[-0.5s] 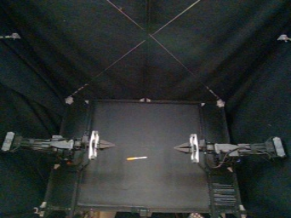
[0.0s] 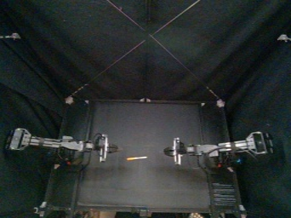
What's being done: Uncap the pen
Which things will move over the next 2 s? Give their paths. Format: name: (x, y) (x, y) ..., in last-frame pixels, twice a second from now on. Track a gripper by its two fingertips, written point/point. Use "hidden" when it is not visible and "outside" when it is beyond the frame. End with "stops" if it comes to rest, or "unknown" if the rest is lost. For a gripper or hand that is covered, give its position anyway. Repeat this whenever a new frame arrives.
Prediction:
white pen with orange cap: (137, 158) (137, 158) (137, 157) (137, 155) (138, 152)
left gripper: (123, 148)/(123, 150) (122, 145)/(126, 158) (125, 146)/(126, 158) (127, 146)/(127, 158) (133, 145)/(132, 156)
right gripper: (163, 150)/(164, 153) (146, 153)/(147, 162) (144, 154)/(144, 159) (143, 154)/(143, 156) (144, 151)/(144, 153)

